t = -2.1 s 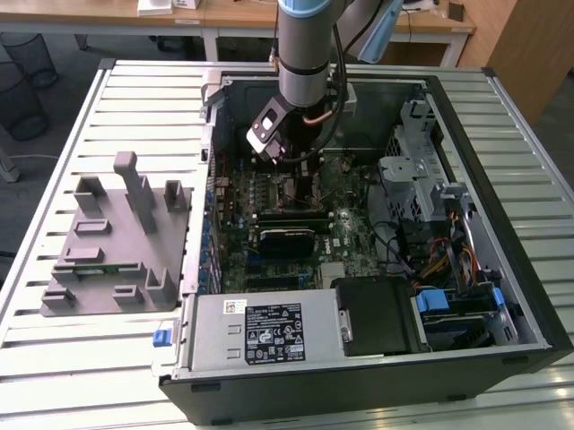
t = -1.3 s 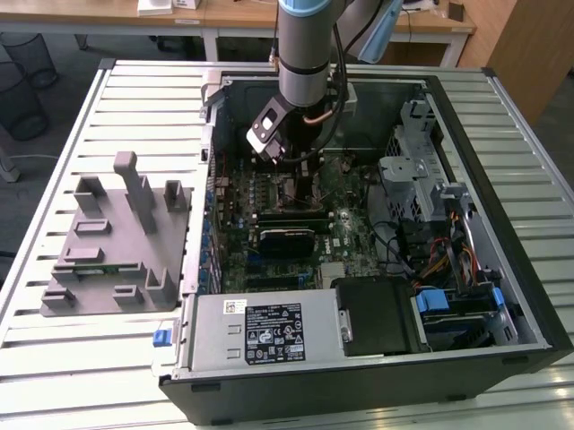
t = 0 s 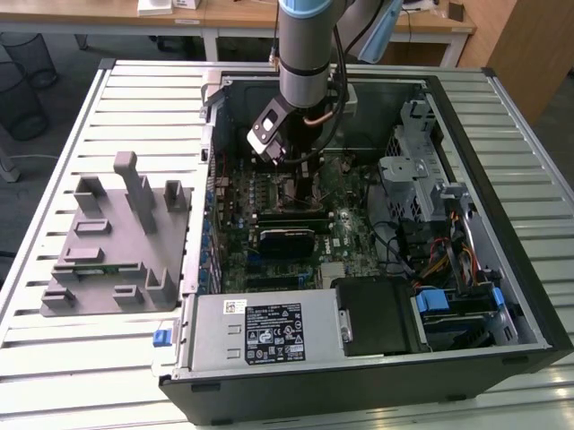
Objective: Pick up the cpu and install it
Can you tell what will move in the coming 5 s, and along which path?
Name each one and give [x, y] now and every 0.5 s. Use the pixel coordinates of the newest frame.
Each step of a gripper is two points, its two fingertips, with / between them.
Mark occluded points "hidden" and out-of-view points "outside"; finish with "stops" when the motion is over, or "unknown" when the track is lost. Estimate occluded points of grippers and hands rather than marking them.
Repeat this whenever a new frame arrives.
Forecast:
robot gripper: [300, 196]/[297, 181] [300, 197]/[297, 180] [300, 197]/[297, 179] [300, 195]/[297, 178] [300, 194]/[297, 176] [300, 191]/[297, 173] [300, 188]/[297, 171] [300, 185]/[297, 168] [300, 184]/[297, 167] stops

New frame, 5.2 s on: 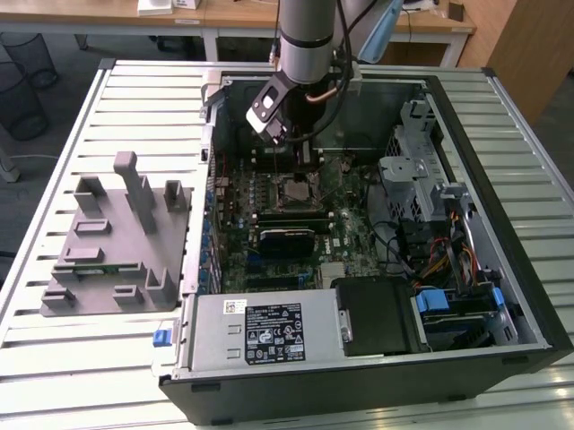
robot gripper: [300, 180]/[297, 163] [300, 177]/[297, 160] [300, 174]/[297, 157] [300, 170]/[297, 153] [300, 170]/[297, 153] [300, 170]/[297, 153] [302, 166]/[299, 149] [307, 164]/[304, 148] [311, 163]/[308, 149] stops

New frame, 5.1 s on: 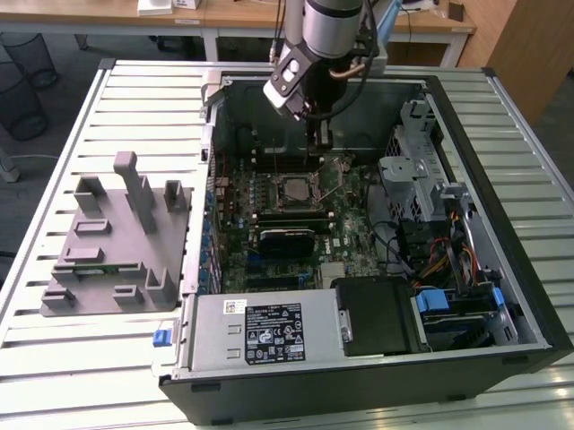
robot gripper: [313, 159]/[311, 150] [317, 159]/[316, 153] [322, 159]/[320, 155] [326, 159]/[326, 156] [331, 159]/[330, 156] [334, 159]/[333, 156] [336, 159]/[335, 156] [338, 159]/[337, 157] [340, 160]/[339, 157] [342, 161]/[342, 158] [346, 162]/[345, 159]

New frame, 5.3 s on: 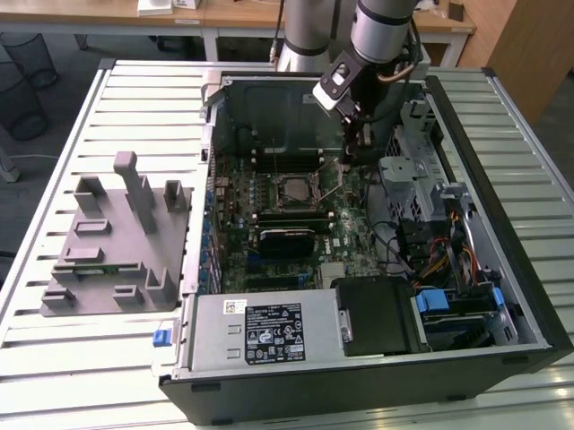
robot gripper: [348, 162]/[347, 159] [351, 163]/[350, 161] [352, 165]/[351, 162] [352, 166]/[351, 164] [351, 168]/[350, 166] [350, 169]/[349, 167] [347, 170]/[346, 167] [344, 170]/[343, 167] [341, 170]/[340, 168] [339, 170]/[338, 168] [337, 171]/[336, 168]

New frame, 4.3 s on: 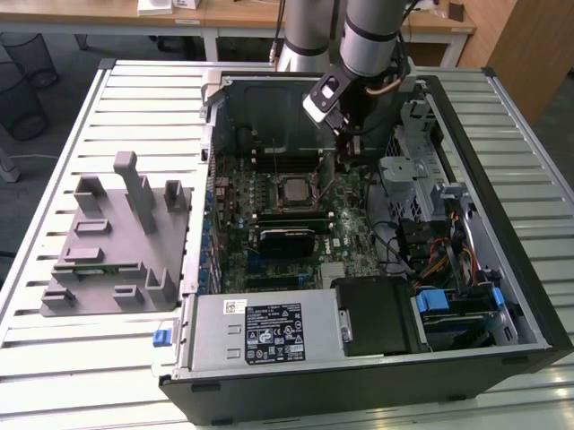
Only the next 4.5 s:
metal CPU socket load plate: [324, 176] [323, 175] [321, 174] [319, 174] [317, 174] [315, 174] [313, 174] [310, 174] [307, 176] [303, 177]
robot gripper: [340, 170]/[339, 168] [338, 171]/[337, 168] [335, 171]/[334, 168] [332, 171]/[331, 168] [327, 172]/[326, 170] [324, 173]/[323, 171] [321, 175]/[320, 172] [315, 177]/[314, 174] [310, 178]/[309, 176] [304, 180]/[303, 177]

